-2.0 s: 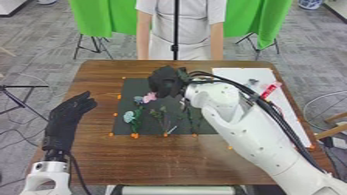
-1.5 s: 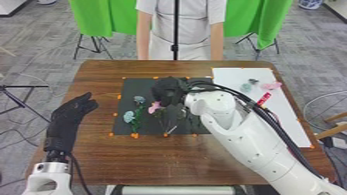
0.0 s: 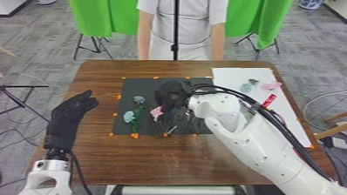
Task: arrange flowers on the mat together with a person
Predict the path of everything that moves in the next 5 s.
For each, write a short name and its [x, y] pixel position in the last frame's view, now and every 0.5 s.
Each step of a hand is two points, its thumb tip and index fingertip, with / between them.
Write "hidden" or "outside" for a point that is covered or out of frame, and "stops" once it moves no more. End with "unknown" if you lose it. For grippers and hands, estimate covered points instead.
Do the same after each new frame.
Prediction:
light blue flower: [246, 87] hidden [246, 87] [246, 87] [246, 87] [246, 87] [216, 96] [179, 108] [172, 110] stops
left robot hand: [98, 102]/[91, 91] [99, 102]/[91, 91] [100, 102]/[93, 91] [102, 104]/[96, 93] [104, 104]/[98, 93] [104, 104]/[99, 93] [104, 104]/[98, 93] stops
right robot hand: [163, 111]/[158, 104] [166, 96]/[163, 88] [211, 74]/[211, 61] [247, 88]/[258, 72] [252, 105]/[269, 88] [254, 105]/[270, 88] [255, 105]/[271, 89] [255, 106]/[271, 90] [261, 105]/[275, 88] [269, 104]/[280, 85] [277, 103]/[285, 82]
person's hand: outside outside outside outside outside [224, 80]/[232, 79] [204, 90]/[209, 91] [178, 103]/[181, 107] outside outside outside

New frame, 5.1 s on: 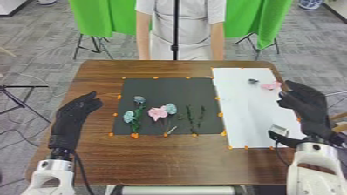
flat pink flower: [271, 86] [271, 86] [271, 86] [271, 88] [268, 84] [248, 78] [214, 87] [194, 96] [194, 101] stops
left robot hand: [102, 103]/[95, 92] [103, 103]/[97, 92] [104, 103]/[98, 93] [103, 104]/[97, 93] [102, 106]/[95, 95] [102, 106]/[96, 95] [106, 106]/[100, 95] [108, 106]/[102, 94] [108, 106]/[102, 94] [109, 106]/[103, 95] [111, 107]/[105, 96]
right robot hand: [278, 102]/[286, 82] [277, 95]/[283, 81] [276, 89]/[280, 79] [271, 90]/[274, 83] [265, 88]/[268, 81] [247, 83]/[250, 75] [213, 92]/[216, 84] [192, 100]/[196, 92] [192, 103]/[195, 96] [202, 103]/[206, 95] [222, 105]/[230, 92]

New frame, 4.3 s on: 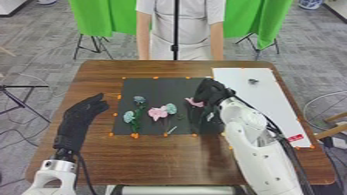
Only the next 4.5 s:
dark blue flower: [253, 81] [253, 81] [253, 81] [253, 81] [253, 81] hidden hidden [207, 115] stops
right robot hand: [194, 102]/[196, 96] [214, 104]/[220, 93] [234, 107]/[245, 90] [245, 109]/[259, 91] [250, 110]/[267, 94] [252, 111]/[270, 95] [252, 111]/[270, 95] [252, 111]/[269, 95] [251, 111]/[267, 95] [250, 111]/[266, 95]
person's hand: outside outside outside outside [243, 70]/[248, 74] [247, 80]/[250, 84] [234, 99]/[237, 104] [209, 112]/[213, 118] outside outside

